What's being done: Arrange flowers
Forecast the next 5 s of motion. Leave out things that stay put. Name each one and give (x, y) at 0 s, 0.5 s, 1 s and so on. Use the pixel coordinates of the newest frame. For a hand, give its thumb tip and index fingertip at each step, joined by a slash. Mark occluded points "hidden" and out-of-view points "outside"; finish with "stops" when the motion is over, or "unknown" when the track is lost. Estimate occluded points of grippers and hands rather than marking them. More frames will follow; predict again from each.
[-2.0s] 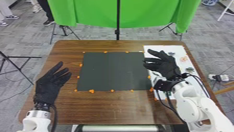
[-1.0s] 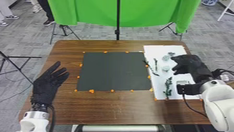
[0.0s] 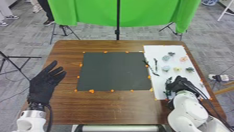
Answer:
leafy green stem: (168, 88) hidden hidden (162, 76) hidden hidden hidden (92, 82) stops
left hand: (63, 74)/(56, 62) (62, 74)/(55, 62) (61, 74)/(54, 62) (60, 73)/(53, 61) (61, 70)/(54, 57) (67, 57)/(61, 43) (68, 55)/(61, 40) (69, 56)/(64, 41) (64, 63)/(58, 49) (59, 67)/(51, 54) (57, 68)/(49, 55)
right hand: (167, 87)/(175, 79) (163, 85)/(168, 78) (163, 83)/(167, 74) (161, 74)/(166, 64) (112, 61)/(114, 51) (95, 70)/(97, 62) (90, 75)/(92, 68) (89, 75)/(92, 65) (92, 69)/(98, 58) (142, 53)/(154, 44) (184, 75)/(196, 67)

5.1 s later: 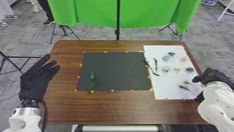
thin branched sprig with buds: (191, 89) (190, 89) (181, 86) (141, 72) (109, 76) (110, 78) (110, 81) stops
left hand: (57, 69)/(49, 55) (56, 69)/(48, 56) (55, 70)/(47, 56) (52, 70)/(44, 57) (55, 67)/(47, 53) (57, 66)/(50, 52) (59, 65)/(52, 51) (60, 66)/(53, 52) (59, 67)/(52, 53) (59, 69)/(52, 55) (60, 69)/(53, 56)
right hand: (193, 81)/(204, 73) (192, 85)/(201, 77) (184, 84)/(189, 76) (143, 69)/(147, 59) (110, 72)/(111, 63) (109, 75)/(110, 66) (107, 77)/(110, 70) (105, 75)/(108, 66) (118, 65)/(124, 55) (142, 59)/(150, 50) (149, 67)/(153, 60)

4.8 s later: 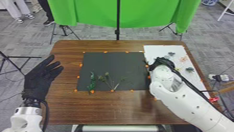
dark forked stem: (152, 67) (152, 67) (153, 64) (153, 61) (144, 66) (132, 72) (130, 78) (129, 80) stops
left hand: (60, 69)/(53, 56) (60, 69)/(53, 56) (59, 69)/(52, 56) (59, 70)/(51, 57) (58, 70)/(51, 57) (58, 71)/(50, 57) (57, 71)/(50, 58) (56, 71)/(49, 58) (55, 70)/(47, 56) stops
right hand: (149, 69)/(155, 60) (148, 65)/(151, 59) (152, 62)/(156, 55) (155, 60)/(161, 52) (147, 63)/(153, 55) (135, 68)/(142, 60) (133, 75)/(140, 67) (133, 76)/(140, 67) (147, 68)/(156, 60) (163, 67)/(172, 59) (161, 67)/(168, 59)

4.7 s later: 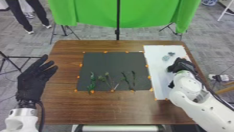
pale blue rose: (169, 69) hidden hidden hidden hidden hidden (88, 82) stops
left hand: (54, 69)/(47, 56) (54, 69)/(47, 55) (54, 68)/(46, 54) (55, 58)/(47, 44) (56, 52)/(49, 37) (57, 51)/(50, 36) (57, 53)/(50, 38) (51, 62)/(43, 47) (51, 66)/(43, 52) (52, 68)/(44, 54) (52, 67)/(45, 53)
right hand: (168, 70)/(176, 62) (157, 66)/(163, 58) (146, 62)/(151, 54) (105, 63)/(107, 56) (81, 67)/(81, 60) (81, 70)/(80, 62) (82, 69)/(82, 59) (84, 56)/(91, 40) (145, 51)/(153, 41) (171, 66)/(178, 57) (157, 66)/(162, 58)

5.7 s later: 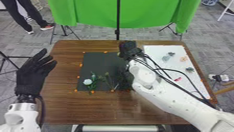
yellow rose: (120, 54) hidden (90, 63) (93, 68) (94, 69) stops
left hand: (53, 64)/(46, 49) (60, 48)/(53, 32) (63, 49)/(56, 34) (58, 52)/(50, 37) (55, 61)/(47, 46) (55, 67)/(46, 53) (54, 68)/(46, 55) (54, 69)/(46, 55) (53, 70)/(44, 57) (51, 70)/(43, 57) (53, 69)/(45, 55)
right hand: (120, 56)/(121, 47) (87, 56)/(85, 48) (89, 62)/(87, 52) (89, 63)/(87, 52) (112, 38)/(115, 26) (155, 44)/(163, 34) (181, 67)/(190, 58) (185, 71)/(191, 63) (163, 66)/(166, 57) (117, 59)/(117, 50) (98, 66)/(98, 56)

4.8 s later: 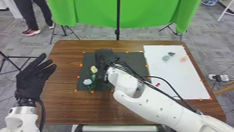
light teal flower: (166, 58) (166, 58) (166, 58) (166, 58) hidden hidden (166, 58) hidden hidden (130, 56) (120, 68)
left hand: (53, 67)/(45, 54) (53, 70)/(45, 57) (53, 73)/(45, 60) (53, 76)/(45, 63) (56, 78)/(48, 66) (57, 78)/(49, 66) (58, 77)/(51, 66) stops
right hand: (97, 66)/(97, 56) (99, 65)/(99, 55) (101, 64)/(101, 53) (103, 63)/(103, 52) (146, 50)/(152, 40) (158, 54)/(164, 46) (164, 59)/(169, 52) (160, 60)/(163, 53) (147, 54)/(150, 46) (129, 57)/(130, 48) (119, 69)/(119, 59)

